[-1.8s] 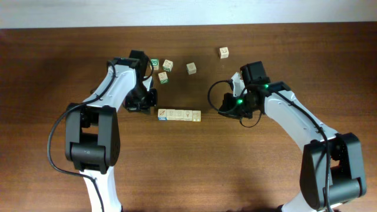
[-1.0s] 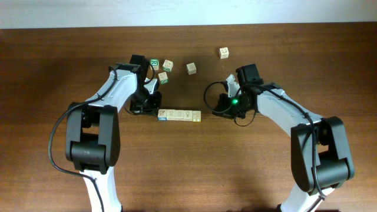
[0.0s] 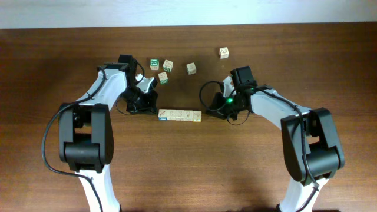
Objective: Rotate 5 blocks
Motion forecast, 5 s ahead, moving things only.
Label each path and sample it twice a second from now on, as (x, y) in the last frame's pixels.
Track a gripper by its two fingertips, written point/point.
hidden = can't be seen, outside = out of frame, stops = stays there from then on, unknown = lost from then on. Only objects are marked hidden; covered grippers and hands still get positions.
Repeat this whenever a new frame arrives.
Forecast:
blue-sided wooden block: (163, 115) (164, 115) (164, 115) (164, 115) (162, 115) (161, 114) (161, 114) (157, 113) (154, 112) (157, 115) (159, 116)
pale wooden block: (171, 115) (173, 115) (173, 115) (173, 115) (171, 115) (170, 114) (169, 113) (164, 111) (159, 110) stops
pale wooden block: (180, 115) (181, 115) (181, 115) (181, 115) (179, 115) (178, 115) (178, 114) (173, 110) (166, 108) (161, 109) (159, 110)
wooden letter Y block: (188, 115) (190, 116) (190, 116) (190, 116) (188, 116) (187, 115) (186, 114) (181, 110) (172, 106) (162, 105) (159, 106)
yellow-sided wooden block: (197, 116) (199, 116) (199, 116) (199, 116) (197, 116) (196, 116) (195, 114) (190, 109) (179, 103) (164, 102) (159, 102)
robot's left gripper: (157, 113)/(157, 113) (158, 113)/(158, 113) (158, 114)/(158, 114) (158, 114)/(158, 114) (158, 114)/(158, 114) (157, 114)/(157, 114) (156, 113)/(156, 113) (153, 114)/(153, 114) (149, 114)/(149, 114) (151, 115)/(151, 115) (153, 116)/(153, 116)
robot's right gripper: (207, 112)/(207, 113) (205, 115)/(205, 115) (210, 116)/(210, 116) (207, 120)/(207, 120) (204, 115)/(204, 115) (201, 116)/(201, 116) (200, 113)/(200, 113) (195, 107)/(195, 107) (183, 100)/(183, 100) (164, 101)/(165, 101) (163, 100)/(163, 100)

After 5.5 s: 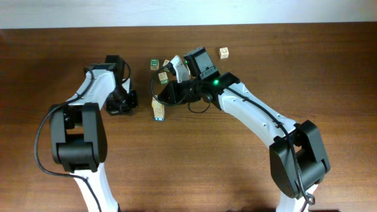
robot's left gripper: (131, 114)/(131, 114) (129, 114)/(129, 114) (129, 114)/(129, 114) (128, 113)/(128, 113) (108, 97)/(108, 97) (83, 97)/(121, 105) (84, 103)/(121, 110) (87, 119)/(125, 126) (98, 130)/(130, 136) stops
robot's right gripper: (160, 99)/(160, 99) (161, 98)/(161, 98) (161, 97)/(162, 97) (162, 95)/(162, 95) (248, 69)/(256, 68) (262, 68)/(296, 68) (253, 71)/(283, 72) (252, 72)/(283, 72) (252, 72)/(282, 72) (252, 72)/(282, 72) (266, 52)/(300, 51)

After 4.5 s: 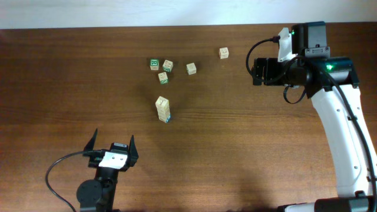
robot's right gripper: (252, 72)/(282, 72) (266, 52)/(300, 51) (268, 121)/(301, 118) (261, 130)/(290, 128) stops

